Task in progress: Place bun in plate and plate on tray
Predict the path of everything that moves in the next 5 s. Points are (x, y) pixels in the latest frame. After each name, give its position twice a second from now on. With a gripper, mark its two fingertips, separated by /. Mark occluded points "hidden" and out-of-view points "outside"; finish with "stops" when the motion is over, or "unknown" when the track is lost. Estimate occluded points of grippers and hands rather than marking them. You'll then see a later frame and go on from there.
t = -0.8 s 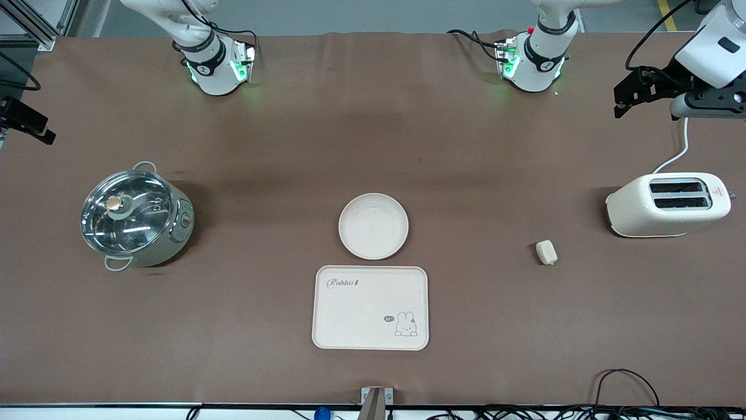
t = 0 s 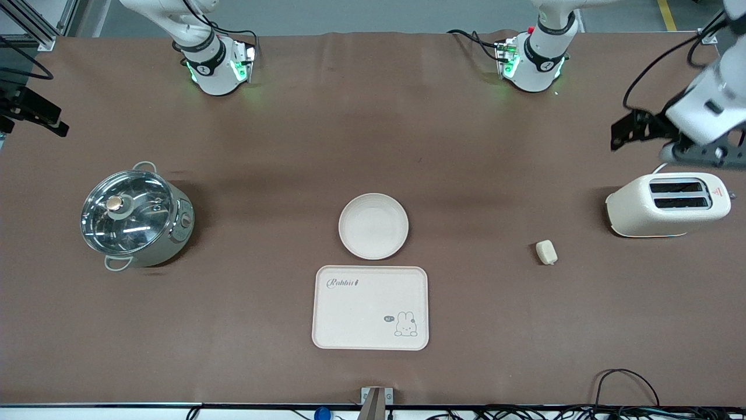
small white bun: (545, 252) (545, 252) (545, 252) (545, 252) (543, 251) (512, 245) (432, 235) (379, 232) (369, 242) (372, 251) (364, 281)
round cream plate: (373, 225) (373, 225) (373, 225) (373, 225) (373, 225) (373, 225) (373, 225) (373, 225) (375, 227) (383, 234) (378, 264)
robot's left gripper: (614, 148)/(661, 153) (581, 206)/(618, 202) (555, 235)/(585, 226) (544, 253)/(569, 244) (539, 255)/(557, 248) (512, 252)/(517, 250) (406, 231)/(412, 226) (377, 231)/(391, 219) (393, 250)/(416, 228) (519, 225)/(551, 203) (613, 158)/(659, 145)
robot's right gripper: (18, 131)/(67, 134) (93, 192)/(130, 193) (171, 230)/(204, 232) (244, 245)/(273, 250) (293, 231)/(321, 233) (320, 215)/(348, 216) (329, 219)/(347, 219) (332, 224)/(346, 224) (342, 225)/(344, 225) (348, 229)/(349, 229) (343, 260)/(344, 261)

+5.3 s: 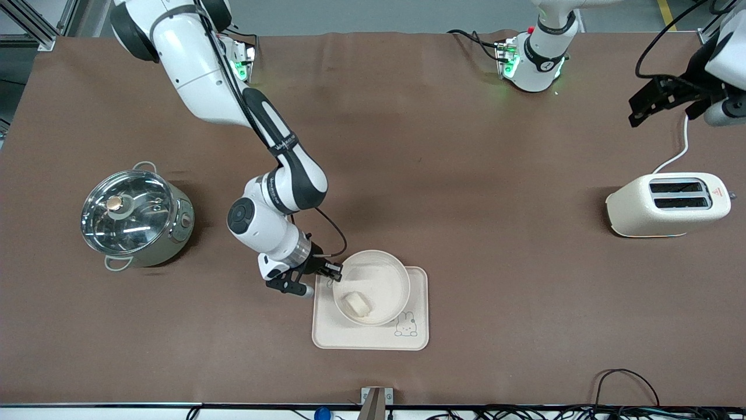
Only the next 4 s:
small white bun: (356, 304) (351, 317) (343, 325) stops
round cream plate: (372, 287) (368, 302) (361, 311) stops
robot's left gripper: (633, 123)/(685, 116) (626, 102)/(677, 101) (627, 103)/(678, 103) (626, 104)/(676, 104) stops
robot's right gripper: (338, 278)/(339, 279) (334, 293)/(335, 293) (324, 297)/(335, 301) (320, 288)/(347, 295) (281, 275)/(313, 282) (184, 208)/(225, 216) (103, 160)/(148, 164) (42, 135)/(87, 140) (31, 127)/(75, 133)

